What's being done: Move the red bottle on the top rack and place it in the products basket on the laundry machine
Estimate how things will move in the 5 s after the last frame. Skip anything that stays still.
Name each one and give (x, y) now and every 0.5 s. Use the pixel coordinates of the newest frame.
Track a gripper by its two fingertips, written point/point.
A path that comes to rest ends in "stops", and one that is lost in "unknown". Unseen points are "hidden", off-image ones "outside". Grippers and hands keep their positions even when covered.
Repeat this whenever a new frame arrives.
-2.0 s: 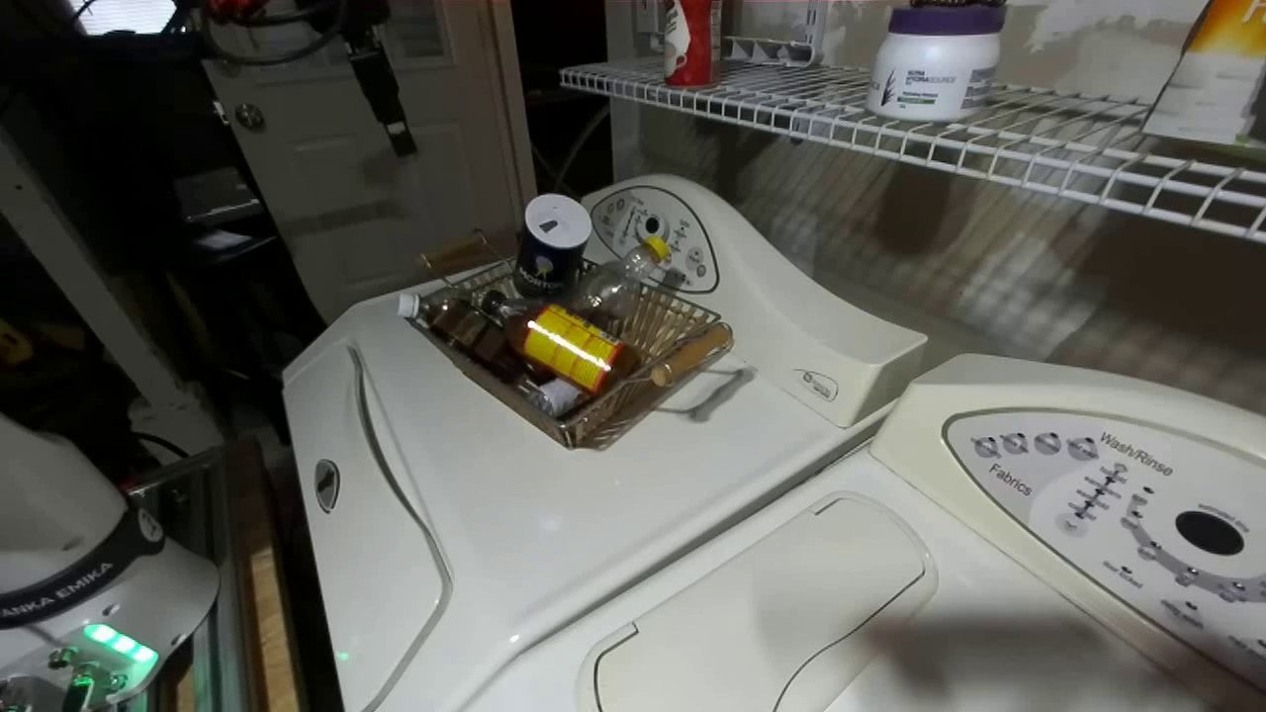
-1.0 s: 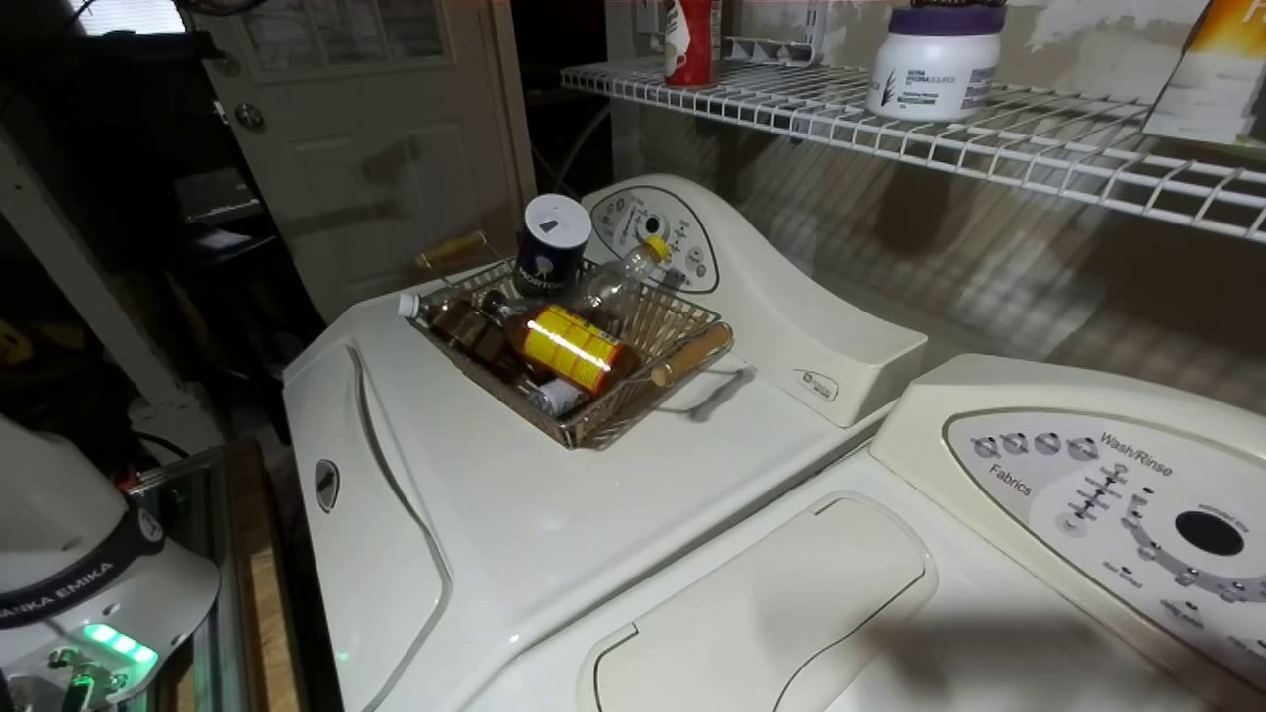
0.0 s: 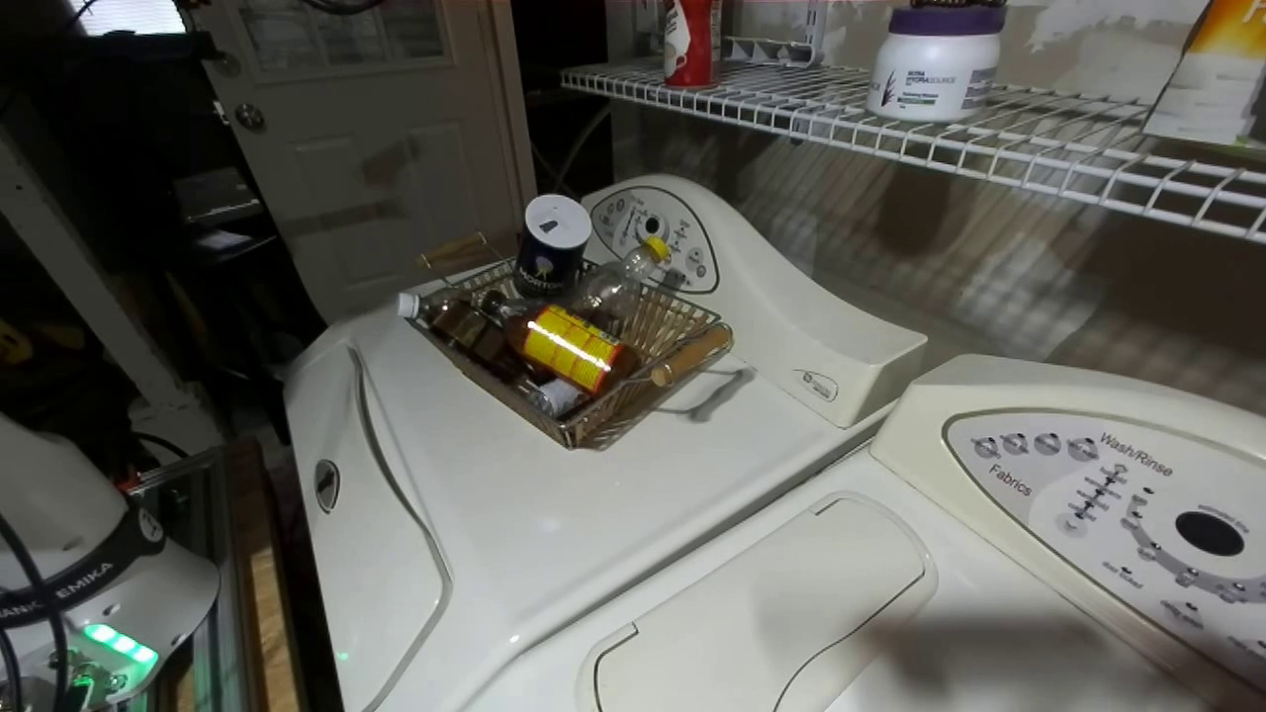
red bottle with white label: (688, 28) (688, 28) (688, 28) (688, 28) (688, 28) (688, 28) (691, 27) (685, 16) (671, 3) (653, 6) (660, 42)

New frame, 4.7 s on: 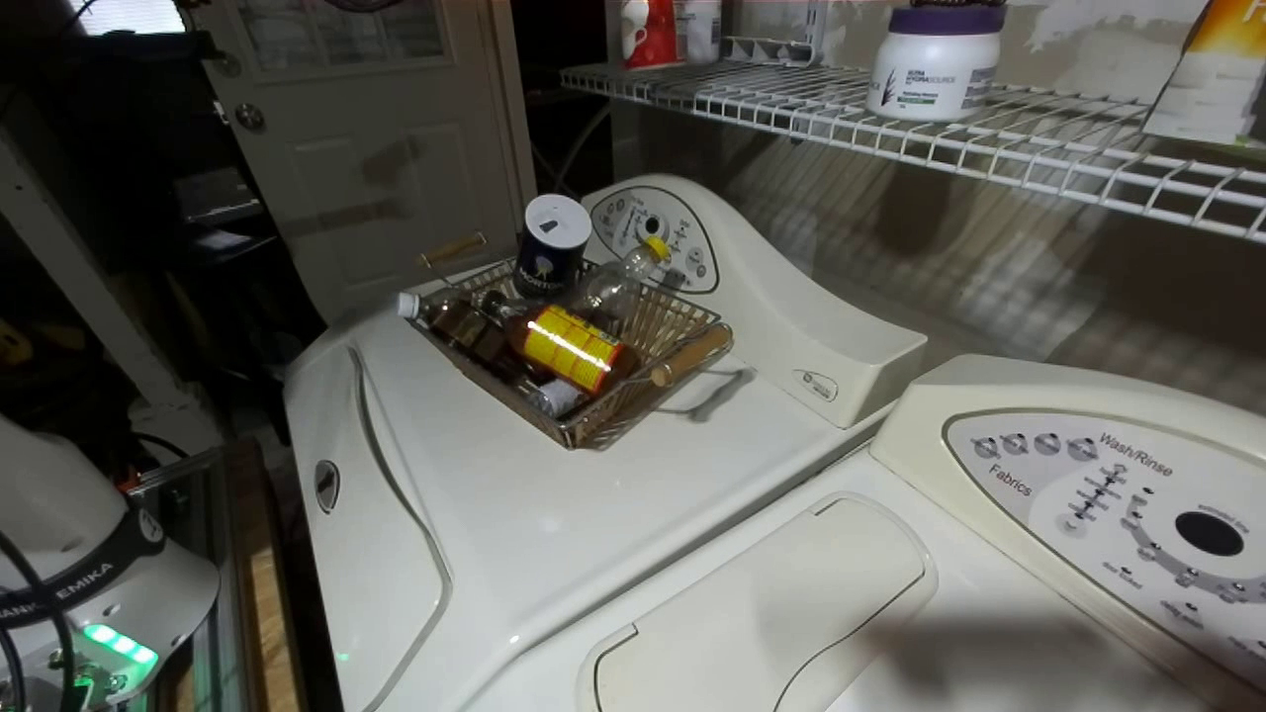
red bottle with white label: (647, 10) (667, 58) (666, 117) (649, 175) (638, 219) (635, 251) (643, 271) (641, 291) (632, 312) (625, 328) (625, 328)
gripper: outside (691, 11)/(650, 19) (690, 86)/(649, 85) (671, 149)/(634, 139) (653, 208)/(621, 190) (653, 238)/(624, 215) (662, 259)/(637, 233) (664, 277)/(638, 247) (674, 250)/(642, 218) (633, 203)/(603, 182) (589, 161)/(561, 149)

